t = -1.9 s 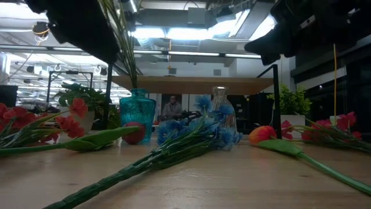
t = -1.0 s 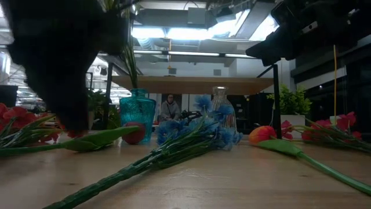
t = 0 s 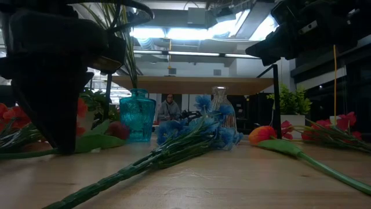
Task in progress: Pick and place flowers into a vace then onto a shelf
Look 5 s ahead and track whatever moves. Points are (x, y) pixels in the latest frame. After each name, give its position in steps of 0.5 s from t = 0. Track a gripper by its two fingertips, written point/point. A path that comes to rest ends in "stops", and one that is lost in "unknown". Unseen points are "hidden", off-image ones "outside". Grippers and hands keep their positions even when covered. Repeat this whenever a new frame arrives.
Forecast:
red tulip with green stem: (79, 142) (96, 127) (104, 108) (71, 68) (47, 48) (32, 29) (32, 27) (60, 18) (78, 18) (92, 22) (106, 26)
blue flower bunch: (171, 148) (180, 149) (187, 149) stops
robot's left gripper: (56, 154)/(59, 156) (60, 154)/(60, 154) (59, 106)/(59, 106) (100, 5)/(100, 4) outside outside outside outside outside outside outside
robot's right gripper: (245, 52)/(244, 52) (245, 52)/(245, 52) (245, 52)/(245, 53) (245, 52)/(245, 52) (244, 51)/(244, 51) (243, 46)/(243, 47) (242, 42)/(242, 42) (242, 42)/(242, 42) (243, 44)/(242, 44) (244, 47)/(244, 47) (243, 43)/(243, 43)

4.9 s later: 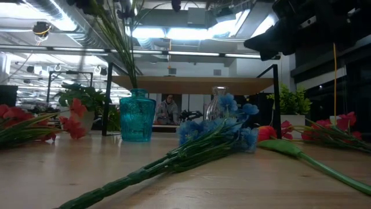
red tulip with green stem: (103, 24) (119, 33) (130, 40) (134, 46) (136, 51) (137, 55) (138, 59) (137, 59) stops
robot's left gripper: outside outside outside outside outside (150, 11)/(150, 11) (148, 23)/(148, 22) (144, 27)/(146, 25) (133, 24)/(135, 21) (116, 20)/(118, 17) (97, 3)/outside

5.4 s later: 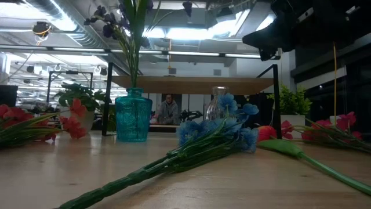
blue flower bunch: (187, 150) (187, 150) (187, 150) (187, 150) (187, 150) (187, 150) (187, 150) (187, 150) (185, 150) (192, 138) (214, 71)
orange tulip with green stem: (297, 152) (297, 152) (297, 152) (297, 152) (297, 152) (297, 152) (297, 152) (297, 152) (297, 152) (305, 152) (321, 152)
robot's left gripper: outside outside (102, 18)/(102, 18) (142, 69)/(142, 69) (168, 66)/(168, 66) (173, 66)/(179, 62) (172, 100)/(195, 93) (174, 124)/(200, 120) (168, 157)/(193, 161) (172, 159)/(177, 160) (156, 70)/(157, 69)
robot's right gripper: (242, 40)/(241, 40) (238, 28)/(238, 28) (238, 29)/(238, 29) (241, 41)/(241, 41) (242, 42)/(242, 43) (246, 44)/(245, 44) stops

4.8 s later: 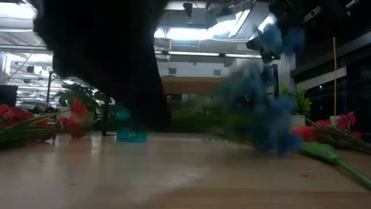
blue flower bunch: (214, 113) (214, 13) hidden hidden hidden hidden hidden hidden hidden hidden (119, 29)
robot's left gripper: (160, 119)/(161, 118) outside outside outside outside outside outside outside outside outside outside
robot's right gripper: (246, 45)/(246, 46) (249, 44)/(249, 44) (251, 41)/(251, 41) (257, 36)/(257, 37) (257, 36)/(257, 37) (265, 30)/(265, 30) (268, 25)/(268, 25) (269, 26)/(268, 26) (266, 28)/(265, 29) (255, 35)/(255, 35) (252, 36)/(252, 36)

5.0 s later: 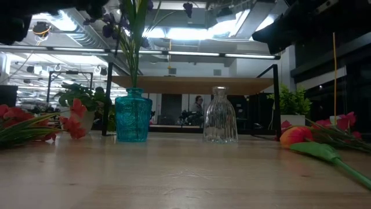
blue flower bunch: (119, 29) (126, 34) hidden hidden hidden hidden hidden hidden hidden hidden hidden
robot's right gripper: (252, 36)/(252, 36) (252, 36)/(252, 36) (249, 26)/(249, 26) (248, 18)/(248, 18) outside outside outside outside outside outside outside

